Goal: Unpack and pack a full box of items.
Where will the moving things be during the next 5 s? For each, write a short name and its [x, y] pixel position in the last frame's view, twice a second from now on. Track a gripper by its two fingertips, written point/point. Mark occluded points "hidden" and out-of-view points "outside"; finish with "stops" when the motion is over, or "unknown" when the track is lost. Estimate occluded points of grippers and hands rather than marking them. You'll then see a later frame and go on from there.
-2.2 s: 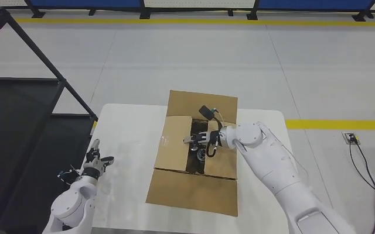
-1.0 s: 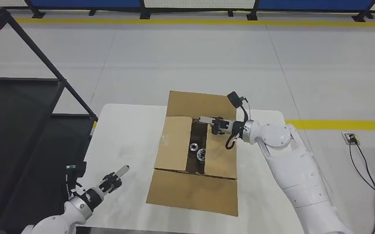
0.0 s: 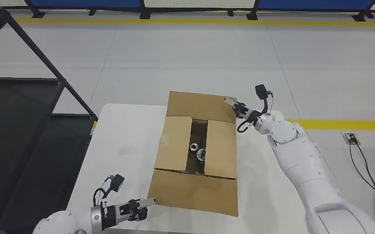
left gripper: [155, 200]/[145, 215] [159, 182]/[155, 198] [161, 164]/[159, 181] [166, 144]/[161, 164] [167, 142]/[162, 161] [169, 139]/[163, 159] [167, 130]/[163, 152] [129, 128]/[134, 152] [131, 137]/[138, 161] [135, 135]/[144, 159] [140, 129]/[150, 152]
right gripper: [225, 99]/[236, 112] [233, 97]/[240, 110] [231, 98]/[235, 110] [220, 101]/[223, 113] [215, 112]/[219, 129] [215, 113]/[216, 135] [209, 125]/[213, 144] [207, 130]/[213, 146] stops

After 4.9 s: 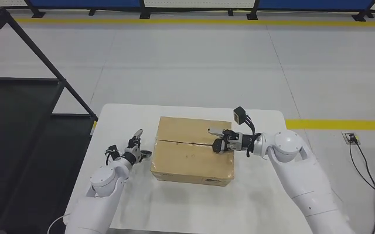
left gripper: [141, 130]/[151, 153] [135, 126]/[147, 149] [124, 122]/[139, 143] [112, 118]/[132, 137] [102, 111]/[124, 130] [91, 104]/[117, 123] [102, 93]/[124, 115] [129, 89]/[143, 112] [163, 94]/[168, 116] [184, 101]/[182, 123] [206, 111]/[198, 132]
right gripper: [209, 130]/[214, 147] [210, 126]/[214, 143] [209, 126]/[214, 144] [209, 126]/[214, 144] [208, 125]/[214, 143] [207, 125]/[213, 143] [213, 124]/[217, 143] [219, 124]/[221, 142] [229, 124]/[228, 143] [234, 127]/[232, 145] [244, 130]/[239, 149]

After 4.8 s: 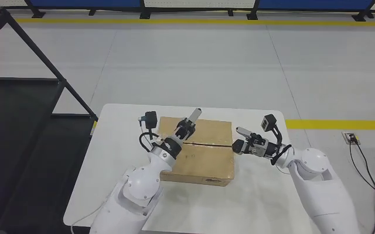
left gripper: [199, 109]/[192, 130] [216, 115]/[206, 134] [226, 119]/[216, 137] [234, 120]/[224, 138] [202, 110]/[196, 130] [132, 111]/[135, 133] [115, 126]/[121, 146] [117, 126]/[123, 146] [114, 129]/[120, 150] [106, 135]/[115, 156] [99, 141]/[111, 161]
right gripper: [237, 129]/[234, 147] [254, 133]/[247, 151] [259, 136]/[251, 153] [263, 137]/[254, 155] [258, 135]/[248, 151] [228, 134]/[226, 146] [210, 136]/[217, 148] [217, 132]/[223, 144] [208, 129]/[214, 142] [187, 129]/[197, 144] [166, 130]/[179, 145]

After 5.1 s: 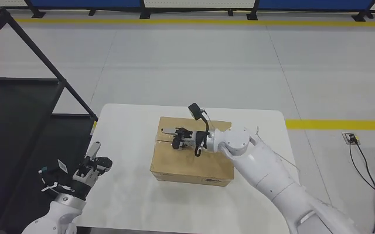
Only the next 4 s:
left gripper: [98, 143]/[110, 163] [99, 145]/[110, 165] [100, 147]/[111, 166] [104, 146]/[114, 166] [112, 143]/[120, 164] [121, 140]/[127, 161] [127, 139]/[132, 159] [129, 138]/[134, 158] [132, 136]/[136, 157]
right gripper: [162, 130]/[175, 146] [153, 122]/[165, 139] [148, 123]/[162, 141] [153, 126]/[166, 144] [163, 127]/[175, 144] [174, 131]/[187, 146] [191, 133]/[203, 150] [210, 133]/[220, 152] [229, 131]/[236, 153]

